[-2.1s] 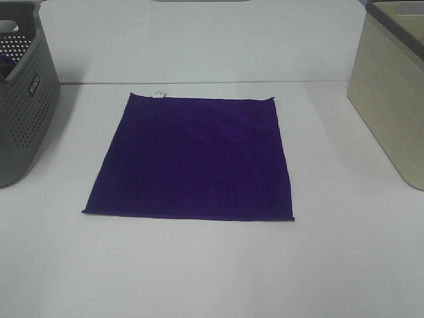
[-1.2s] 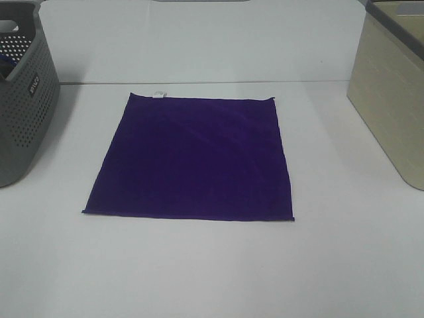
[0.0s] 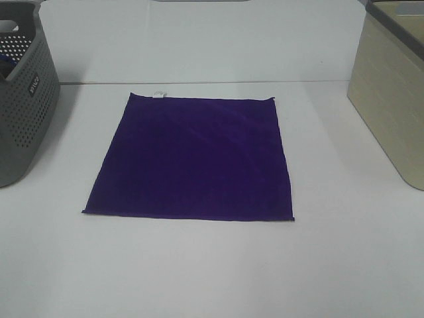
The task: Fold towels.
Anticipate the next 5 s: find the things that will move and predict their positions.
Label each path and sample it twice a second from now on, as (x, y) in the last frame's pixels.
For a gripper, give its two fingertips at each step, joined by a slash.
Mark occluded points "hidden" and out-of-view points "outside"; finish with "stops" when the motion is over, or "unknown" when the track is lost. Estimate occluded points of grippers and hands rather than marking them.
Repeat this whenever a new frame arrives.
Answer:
left gripper: outside outside outside outside outside outside (40, 171)/(99, 172) (33, 183)/(87, 176) (36, 190)/(87, 181) (40, 195)/(91, 186) (44, 199)/(93, 189)
right gripper: outside outside outside outside outside (349, 133)/(410, 152) (323, 152)/(381, 167) (311, 173)/(367, 187) (306, 182)/(360, 197) (301, 187)/(354, 204) (297, 192)/(349, 210)

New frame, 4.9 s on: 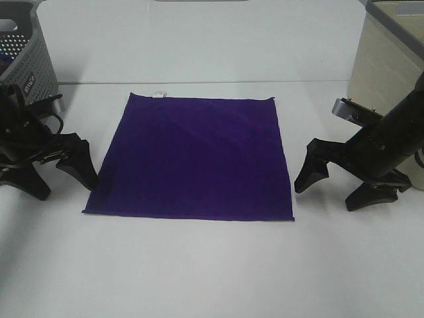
purple towel: (195, 161) (195, 161) (195, 161) (195, 161) (196, 161) (196, 161) (198, 162) (202, 164) (199, 158) (203, 140) (201, 129)
left gripper: (44, 199)/(93, 189) (44, 199)/(93, 189) (44, 200)/(94, 191) (51, 201)/(101, 198) (68, 203)/(118, 199) (86, 204)/(135, 200) (103, 210)/(141, 207) (120, 223)/(131, 221) (109, 213)/(115, 212) (123, 151)/(130, 150) (142, 107)/(149, 106)
right gripper: (297, 192)/(349, 210) (297, 192)/(349, 210) (297, 191)/(349, 210) (296, 191)/(347, 210) (277, 191)/(326, 208) (259, 190)/(304, 206) (255, 196)/(289, 207) (272, 210)/(283, 213) (279, 180)/(286, 182) (278, 144)/(284, 145) (268, 101)/(273, 101)

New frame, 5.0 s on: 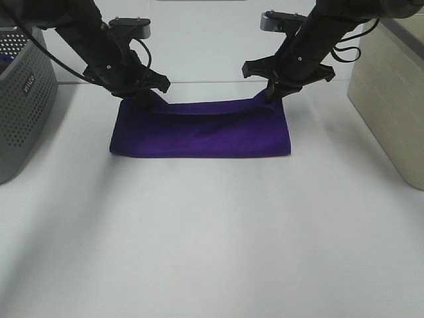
purple towel: (201, 129) (201, 134) (201, 134) (202, 134) (208, 134) (215, 133) (236, 129) (247, 130) (254, 132) stops
left gripper: (142, 107)/(149, 106) (144, 117)/(153, 116) (102, 129)/(144, 131) (104, 141)/(143, 131) (134, 134)/(166, 132) (156, 129)/(161, 127) (218, 113)/(224, 111) (261, 115)/(279, 113) (217, 95)/(253, 100) (118, 39)/(162, 52) outside
right gripper: (268, 101)/(273, 101) (260, 115)/(269, 116) (258, 107)/(299, 104) (258, 106)/(300, 104) (259, 111)/(302, 111) (265, 117)/(308, 116) (273, 73)/(320, 73) (286, 30)/(337, 32) (297, 1)/(352, 5) outside outside

